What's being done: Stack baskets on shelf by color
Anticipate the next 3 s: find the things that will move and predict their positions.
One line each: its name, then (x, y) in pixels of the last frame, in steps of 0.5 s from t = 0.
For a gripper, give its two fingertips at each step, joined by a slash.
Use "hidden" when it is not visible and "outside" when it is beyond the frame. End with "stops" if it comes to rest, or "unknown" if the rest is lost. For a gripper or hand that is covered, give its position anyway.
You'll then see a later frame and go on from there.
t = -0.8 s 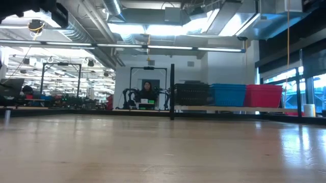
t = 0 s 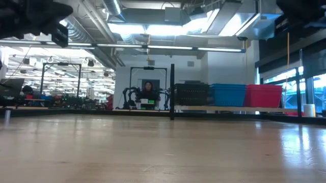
left gripper: (72, 8)/(72, 11) (74, 14)/(75, 17) (75, 17)/(76, 21) (76, 20)/(76, 24) stops
right gripper: (277, 1)/(277, 4) (265, 28)/(265, 31) (260, 36)/(260, 39) (255, 43)/(255, 46) stops

